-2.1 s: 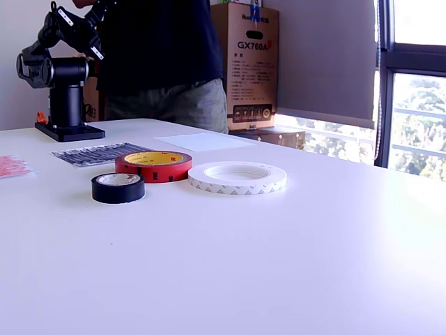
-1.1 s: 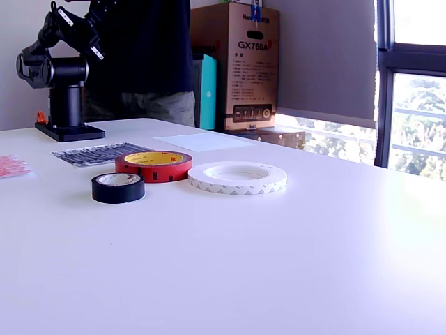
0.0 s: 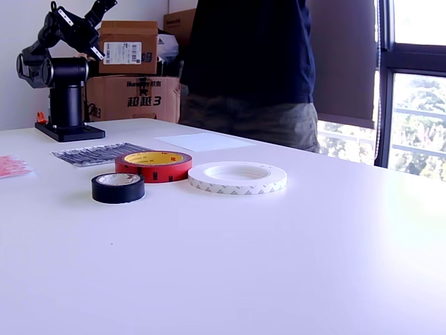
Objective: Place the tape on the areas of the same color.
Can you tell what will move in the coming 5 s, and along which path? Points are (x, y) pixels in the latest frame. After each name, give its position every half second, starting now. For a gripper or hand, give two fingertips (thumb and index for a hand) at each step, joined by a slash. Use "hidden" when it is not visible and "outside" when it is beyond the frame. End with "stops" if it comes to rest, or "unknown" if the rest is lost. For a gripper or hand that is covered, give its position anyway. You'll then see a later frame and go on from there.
black robot gripper: (92, 36)/(95, 40) (92, 36)/(95, 40) (92, 36)/(95, 40) (92, 36)/(95, 40) (92, 36)/(95, 40) (102, 14)/(105, 18) outside (131, 87)/(138, 85) (144, 82)/(152, 81) (161, 76)/(170, 75) (177, 70)/(187, 70)

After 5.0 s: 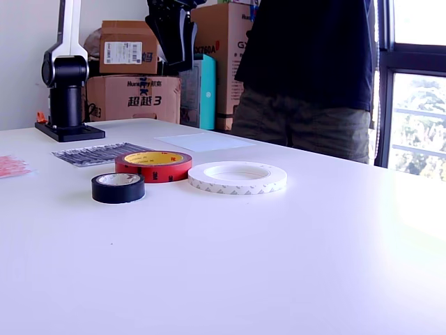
black tape roll: (118, 188) (118, 188) (118, 188) (118, 188) (118, 188) (118, 188) (118, 188) (120, 188) (129, 171) (144, 129) (167, 84)
black robot gripper: (177, 70)/(187, 70) (161, 107)/(175, 109) (127, 108)/(150, 112) (105, 116)/(136, 120) (121, 150)/(150, 149) (118, 161)/(150, 157) (104, 170)/(141, 166) (119, 187)/(151, 181) (138, 171)/(160, 168) (152, 130)/(165, 129) (169, 84)/(178, 84)

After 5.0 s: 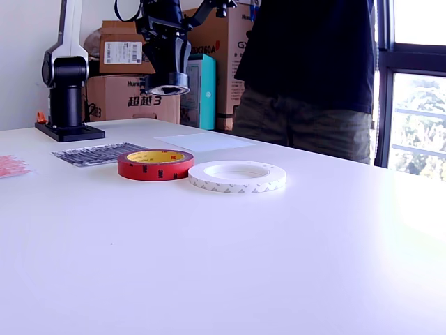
black tape roll: (167, 84) (124, 105) (101, 140) (108, 133) (110, 146) stops
red tape roll: (155, 165) (155, 165) (155, 165) (155, 165) (155, 165) (151, 171) (126, 200) stops
black robot gripper: (169, 84)/(178, 84) (125, 105)/(134, 105) (103, 140)/(111, 139) (110, 132)/(120, 131) (110, 134)/(124, 133) (120, 122)/(138, 122) (141, 93)/(164, 95) (138, 88)/(169, 91) (119, 131)/(149, 133) (105, 167)/(134, 168) (115, 175)/(142, 175)
human hand on the left: outside outside outside outside (344, 70)/(340, 80) (360, 90)/(354, 94) (367, 94)/(360, 98) (342, 121)/(338, 126) (345, 117)/(342, 122) (347, 114)/(345, 119) (348, 114)/(346, 119)
human hand on the right: outside outside outside outside (303, 121)/(302, 130) (207, 131)/(189, 142) (213, 136)/(197, 146) outside outside (431, 174)/(438, 181) (430, 173)/(436, 181)

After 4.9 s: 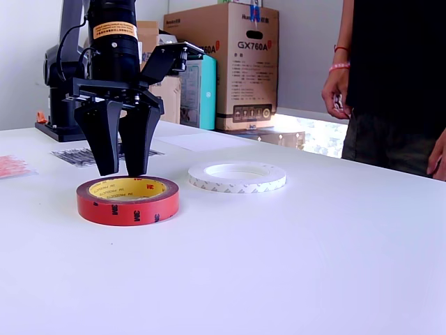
red tape roll: (128, 200) (128, 188) (115, 191) (105, 194) (105, 193) (101, 179) (102, 142) (60, 115) (7, 134) (1, 139) (1, 162)
black robot gripper: (109, 174)/(137, 175) (139, 182)/(163, 175) (134, 174)/(160, 170) (128, 170)/(154, 168) (121, 185)/(141, 179) (124, 178)/(138, 173) (125, 143)/(138, 141) (75, 119)/(86, 119) (24, 133)/(33, 131) (15, 138)/(24, 136) (2, 159)/(13, 160)

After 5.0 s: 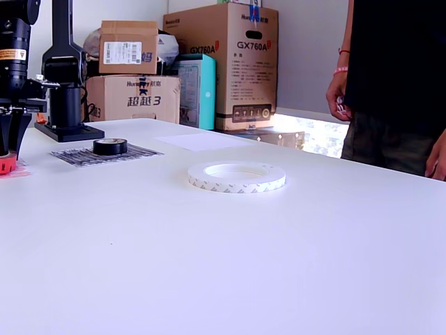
black robot gripper: (2, 159)/(13, 160) (0, 158)/(18, 156) (0, 130)/(28, 132) (69, 69)/(100, 77) (121, 96)/(168, 99) (171, 113)/(219, 113) (215, 126)/(247, 124) (220, 145)/(245, 139) (229, 151)/(252, 144) (252, 164)/(273, 157) (237, 179)/(262, 170)

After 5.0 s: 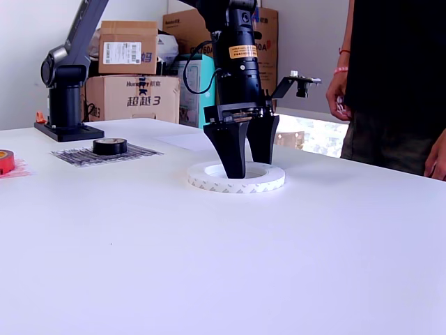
white tape roll: (236, 177) (227, 178) (206, 177) (209, 142) (236, 100) (229, 111) (214, 105) (195, 122) (196, 130) (197, 140) (197, 140)
black robot gripper: (237, 179)/(262, 170) (237, 177)/(255, 170) (222, 174)/(235, 169) (221, 141)/(233, 138) (242, 100)/(249, 99) (233, 109)/(237, 108) (216, 105)/(219, 104) (198, 122)/(202, 121) (198, 127)/(202, 126) (200, 127)/(205, 124) (208, 121)/(211, 119)
human hand on the left: (351, 115)/(348, 119) (350, 115)/(348, 119) (350, 114)/(347, 119) (348, 113)/(346, 118) (352, 112)/(350, 117) (360, 102)/(357, 109) (352, 68)/(349, 78) outside outside outside outside
human hand on the right: (426, 174)/(432, 181) (425, 174)/(432, 181) (424, 174)/(431, 181) (426, 175)/(433, 181) (433, 177)/(440, 182) (436, 172)/(442, 178) (427, 153)/(432, 162) outside outside outside outside

